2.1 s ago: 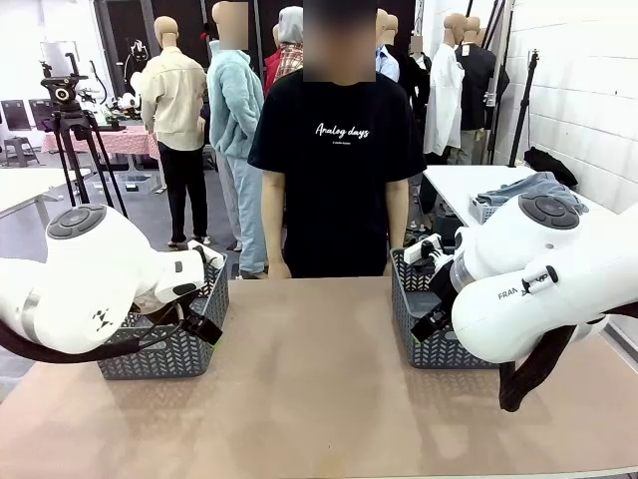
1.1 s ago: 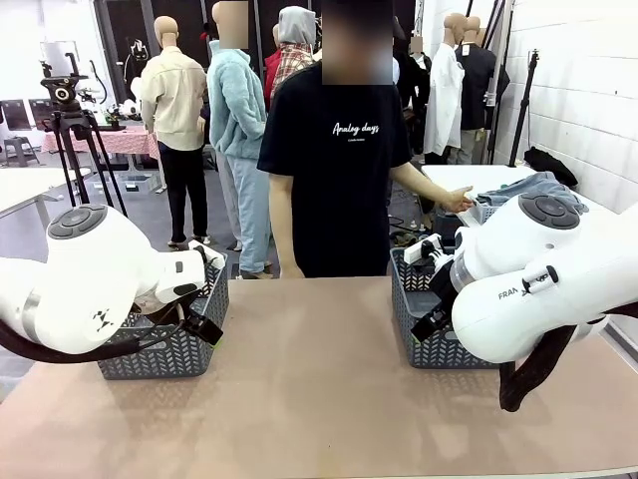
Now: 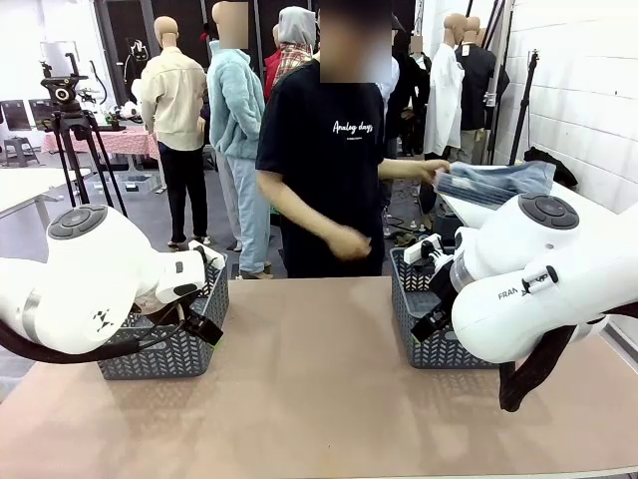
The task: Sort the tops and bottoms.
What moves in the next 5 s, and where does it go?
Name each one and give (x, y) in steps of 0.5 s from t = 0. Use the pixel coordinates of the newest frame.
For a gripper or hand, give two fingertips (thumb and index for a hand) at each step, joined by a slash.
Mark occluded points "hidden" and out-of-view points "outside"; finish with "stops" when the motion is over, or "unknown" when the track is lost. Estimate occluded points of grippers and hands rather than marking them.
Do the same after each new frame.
white plastic basket: (490, 190) (415, 200) (340, 210) (277, 219) (313, 229) (307, 277) (310, 277) (295, 232) (257, 143) (315, 148) (437, 175)
folded blue jeans: (498, 182) (419, 184) (340, 186) (276, 187) (319, 228) (313, 285) (314, 293) (305, 315) (293, 328) stops
teal shirt: hidden hidden hidden (263, 199) (311, 222) (306, 278) (312, 289) (309, 305) (293, 318) stops
hand on the left: (370, 239)/(369, 250) (321, 213)/(317, 223) (272, 186)/(265, 196) (236, 158)/(225, 168) (275, 176)/(293, 172) (296, 207)/(307, 220) (301, 208)/(314, 217) (258, 164)/(278, 165) (218, 111)/(211, 108) (254, 141)/(272, 170) (303, 194)/(313, 219)
hand on the right: (449, 165)/(442, 182) (404, 158)/(395, 184) (359, 152)/(349, 187) (320, 151)/(304, 200) (342, 205)/(324, 232) (349, 259)/(331, 283) (349, 259)/(333, 285) (337, 264)/(321, 284) (314, 270)/(337, 280) (362, 213)/(351, 231) (439, 184)/(431, 196)
robot's left gripper: (216, 343)/(185, 324) (216, 343)/(185, 324) (216, 343)/(185, 324) (198, 318)/(165, 298) (194, 284)/(159, 267) (135, 245)/(100, 228) (139, 267)/(105, 251) (159, 304)/(130, 290) stops
robot's right gripper: (447, 316)/(416, 338) (447, 316)/(416, 338) (447, 316)/(416, 338) (443, 292)/(412, 317) (456, 247)/(421, 270) (499, 231)/(463, 248) (504, 236)/(469, 253) (520, 228)/(484, 243) stops

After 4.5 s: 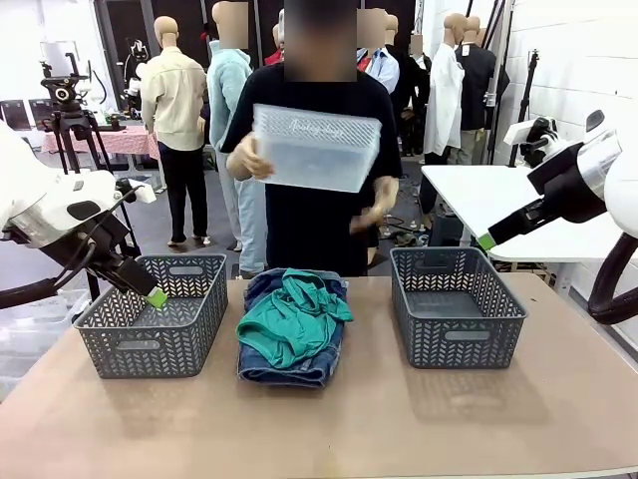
white plastic basket: (315, 148) (437, 175) (489, 191) (494, 200) stops
hand on the left: (254, 141)/(272, 170) (303, 194)/(313, 219) (311, 232)/(312, 252) (291, 259)/(284, 274) (287, 264)/(278, 278) (287, 263)/(279, 278) (285, 263)/(277, 278) (290, 265)/(282, 279) (290, 266)/(282, 280) (280, 269)/(273, 282) (276, 269)/(270, 282)
hand on the right: (362, 213)/(351, 231) (439, 184)/(431, 196) (468, 179)/(460, 192) (465, 189)/(455, 207) (399, 250)/(410, 257) (394, 264)/(400, 277) (386, 268)/(391, 281) (395, 267)/(400, 280) (397, 267)/(402, 280) (384, 271)/(390, 284) (378, 273)/(384, 285)
robot's left gripper: (160, 302)/(130, 288) (160, 302)/(130, 288) (160, 302)/(130, 288) (160, 302)/(130, 288) (160, 302)/(130, 288) (159, 302)/(130, 288) (160, 302)/(130, 288) (160, 302)/(130, 288) (160, 302)/(130, 288) (160, 302)/(130, 288) (184, 294)/(155, 277)

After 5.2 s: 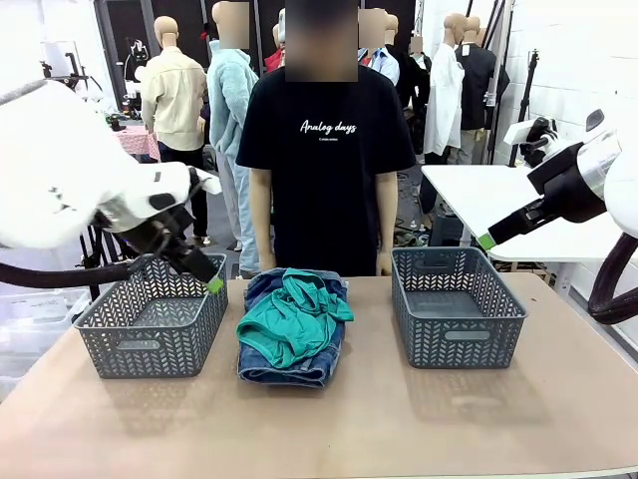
teal shirt: (293, 318) (293, 318) (293, 318) (293, 318) (293, 318) (293, 318) (293, 319) (293, 323) (294, 324) (295, 323) (302, 299)
hand on the left: (276, 269)/(270, 282) (276, 269)/(270, 282) (278, 267)/(272, 281) (275, 268)/(269, 281) (264, 269)/(258, 282) (260, 270)/(254, 282) (257, 271)/(252, 283) (260, 271)/(255, 283) (262, 271)/(257, 283) (263, 271)/(258, 283) (268, 271)/(263, 283)
hand on the right: (378, 273)/(384, 285) (379, 273)/(385, 285) (381, 274)/(386, 286) (378, 275)/(383, 287) (370, 276)/(376, 287) (365, 271)/(369, 283) (361, 268)/(363, 280) (354, 269)/(357, 281) stops
robot's left gripper: (211, 288)/(181, 270) (244, 299)/(210, 283) (245, 297)/(212, 282) (286, 270)/(255, 254) (298, 296)/(268, 281) (314, 309)/(281, 294) (315, 318)/(281, 304) (315, 327)/(279, 316) (308, 329)/(288, 323) (299, 327)/(294, 326) (310, 266)/(307, 266)

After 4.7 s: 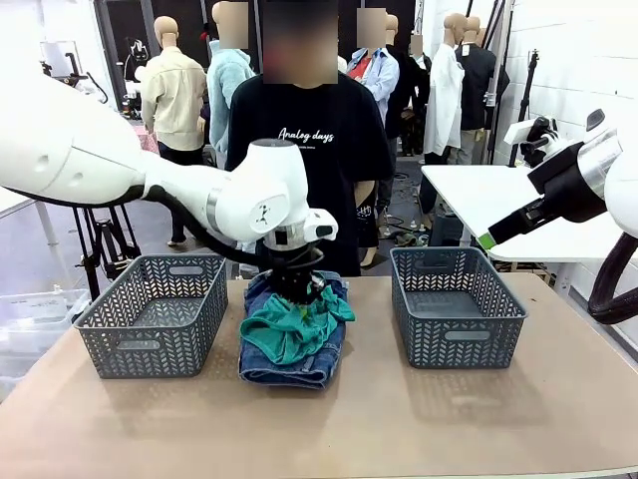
teal shirt: (295, 322) (307, 283) (319, 244) (320, 241) (320, 243) (320, 243) (320, 243) (320, 243) (320, 243) (320, 237) (277, 175)
hand on the left: (263, 271)/(258, 283) (270, 271)/(265, 283) (278, 270)/(273, 282) (284, 269)/(278, 281) (282, 268)/(275, 281) (241, 257)/(231, 259) (188, 222)/(180, 228) (158, 201)/(158, 221) (155, 212)/(162, 237) (153, 215)/(158, 239) (150, 212)/(155, 236)
hand on the right: (350, 270)/(353, 282) (353, 271)/(356, 283) (355, 271)/(358, 283) (364, 271)/(367, 283) (377, 270)/(381, 283) (391, 269)/(395, 282) (398, 268)/(402, 281) stops
robot's left gripper: (302, 313)/(300, 312) (310, 233)/(308, 232) (319, 186)/(317, 185) (320, 195)/(318, 194) (320, 194)/(318, 193) (320, 194)/(318, 193) (320, 194)/(318, 193) (320, 194)/(318, 193) (320, 194)/(318, 193) (320, 186)/(317, 185) (266, 121)/(263, 119)

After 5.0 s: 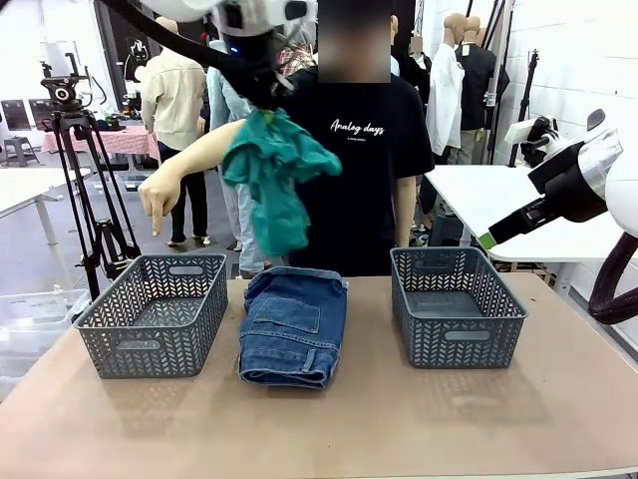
teal shirt: (277, 175) (182, 177) (174, 194) (165, 212) (155, 254) (159, 258) (159, 272) (157, 292) (156, 311) (155, 316) (155, 317)
hand on the left: (150, 212)/(155, 236) (150, 205)/(155, 225) (218, 234)/(219, 251) (286, 264)/(283, 277) (295, 270)/(290, 283) (293, 270)/(288, 283) (293, 270)/(287, 283) (292, 270)/(286, 283) (291, 270)/(284, 283) (288, 270)/(282, 283) (281, 270)/(275, 283)
robot's left gripper: (266, 121)/(263, 119) (177, 121)/(174, 119) (181, 124)/(178, 122) (163, 149)/(160, 148) (142, 204)/(139, 204) (146, 205)/(143, 204) (142, 251)/(139, 250) (145, 288)/(142, 288) (155, 294)/(152, 293) (165, 290)/(148, 289) (175, 273)/(142, 270)

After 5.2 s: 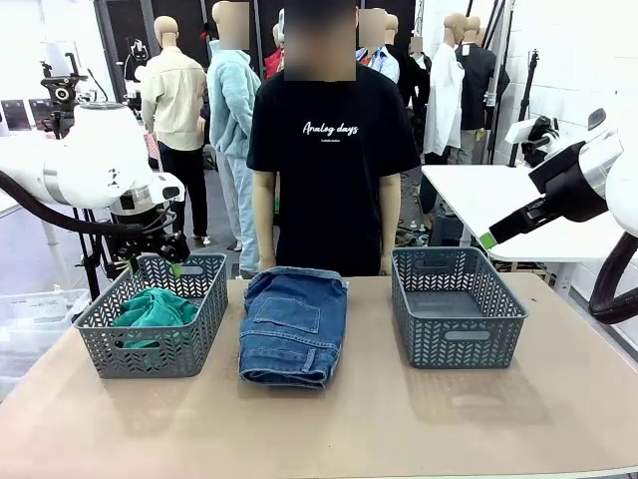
hand on the left: (276, 270)/(269, 283) (264, 273)/(257, 286) (257, 274)/(251, 287) stops
hand on the right: (381, 274)/(386, 286) (370, 276)/(377, 288) (364, 278)/(371, 289) stops
robot's left gripper: (177, 274)/(138, 270) (178, 277)/(139, 274) (178, 277)/(139, 273) (178, 277)/(140, 273) (225, 251)/(189, 240) (246, 239)/(216, 226) (245, 240)/(216, 227) (229, 224)/(200, 210) stops
robot's right gripper: (521, 227)/(485, 242) (521, 227)/(485, 242) (521, 227)/(485, 242) (521, 227)/(485, 242) (521, 227)/(485, 242) (521, 227)/(485, 242) (521, 227)/(485, 242) (521, 227)/(485, 242) (517, 223)/(481, 239) (431, 194)/(398, 207) (378, 223)/(348, 233)

